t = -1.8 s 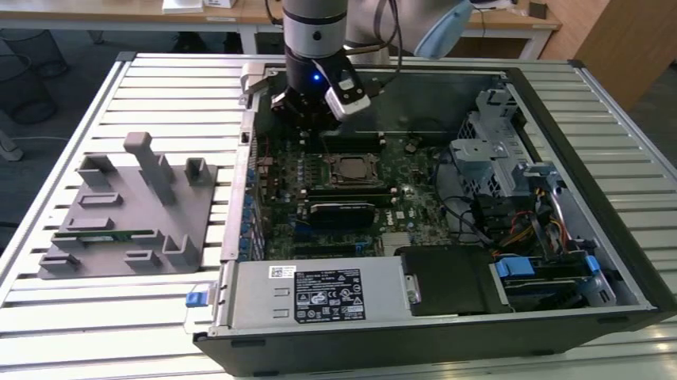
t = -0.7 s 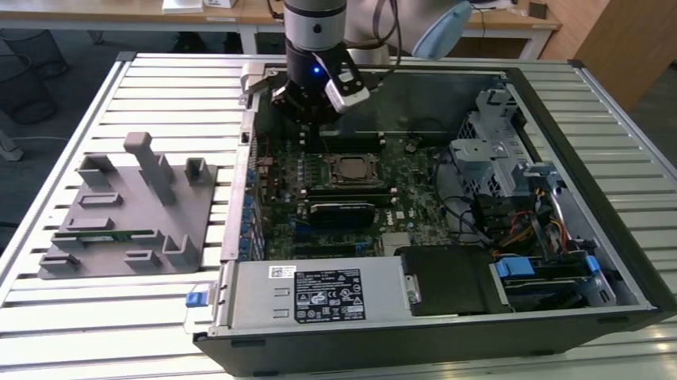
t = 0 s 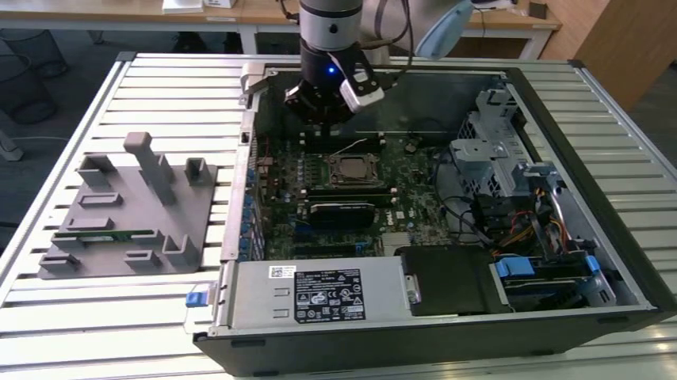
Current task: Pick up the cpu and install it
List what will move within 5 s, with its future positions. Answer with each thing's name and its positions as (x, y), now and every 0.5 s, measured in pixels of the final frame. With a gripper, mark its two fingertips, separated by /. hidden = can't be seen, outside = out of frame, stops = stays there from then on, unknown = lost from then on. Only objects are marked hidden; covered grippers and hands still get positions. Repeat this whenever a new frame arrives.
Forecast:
gripper: (325, 144)/(325, 144) (325, 145)/(325, 145) (326, 145)/(326, 145) (333, 147)/(333, 147) (338, 148)/(338, 148) (341, 147)/(341, 147) (345, 147)/(344, 147) (347, 147)/(347, 147) (349, 148)/(349, 148) stops

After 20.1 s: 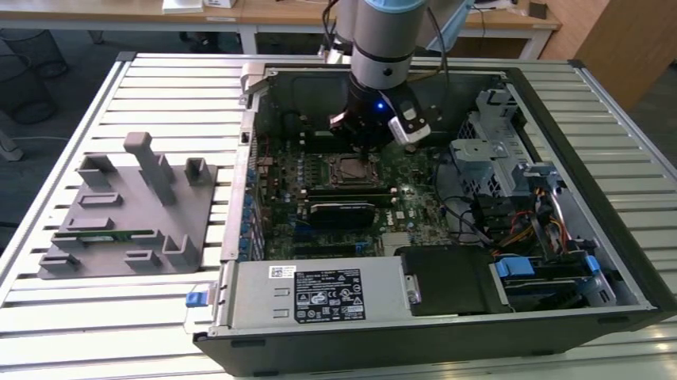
gripper: (362, 163)/(362, 163) (363, 156)/(363, 156) (364, 156)/(363, 156) (365, 163)/(364, 163) (365, 169)/(365, 169) (360, 171)/(360, 171) (361, 178)/(361, 178) (354, 181)/(354, 181) (351, 184)/(351, 184) (346, 186)/(345, 186) (344, 187)/(343, 187)

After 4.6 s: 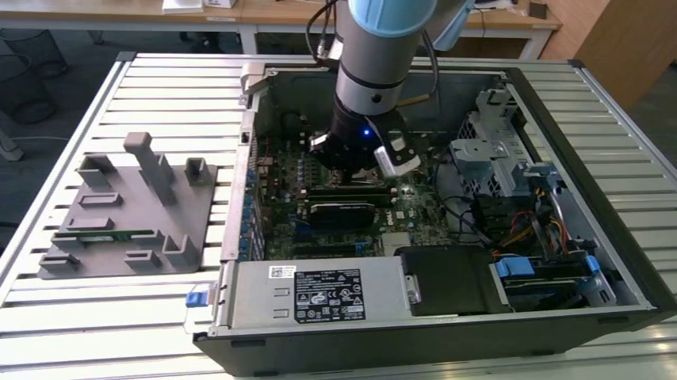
gripper: (345, 186)/(345, 186) (343, 187)/(343, 187) (340, 188)/(340, 188) (338, 187)/(338, 187) (338, 188)/(338, 188) (337, 190)/(336, 190) (335, 191)/(335, 191) (332, 191)/(332, 191) stops

